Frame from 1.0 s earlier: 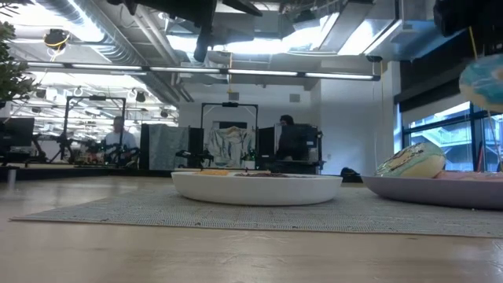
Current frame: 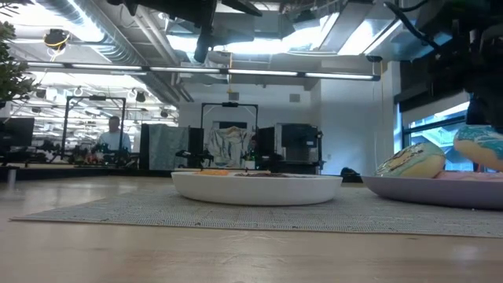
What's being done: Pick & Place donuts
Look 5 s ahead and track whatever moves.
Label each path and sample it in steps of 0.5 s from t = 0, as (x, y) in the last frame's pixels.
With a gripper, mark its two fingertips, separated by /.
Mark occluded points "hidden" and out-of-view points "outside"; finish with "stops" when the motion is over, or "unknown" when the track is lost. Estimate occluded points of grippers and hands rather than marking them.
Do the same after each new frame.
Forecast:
robot's left gripper: (254, 39)/(262, 17) (254, 39)/(262, 17) (254, 40)/(261, 18) (246, 39)/(252, 20) (190, 52)/(193, 34) (168, 57)/(168, 39) (150, 72)/(152, 57) (139, 83)/(144, 70) (142, 87)/(144, 74) stops
robot's right gripper: outside outside/(501, 147) (499, 145)/(497, 153) (372, 69)/(374, 84) (346, 48)/(345, 62) (383, 32)/(379, 48) (407, 32)/(404, 47) (396, 46)/(393, 58) (390, 55)/(388, 66) (386, 60)/(384, 70) (382, 85)/(384, 91)

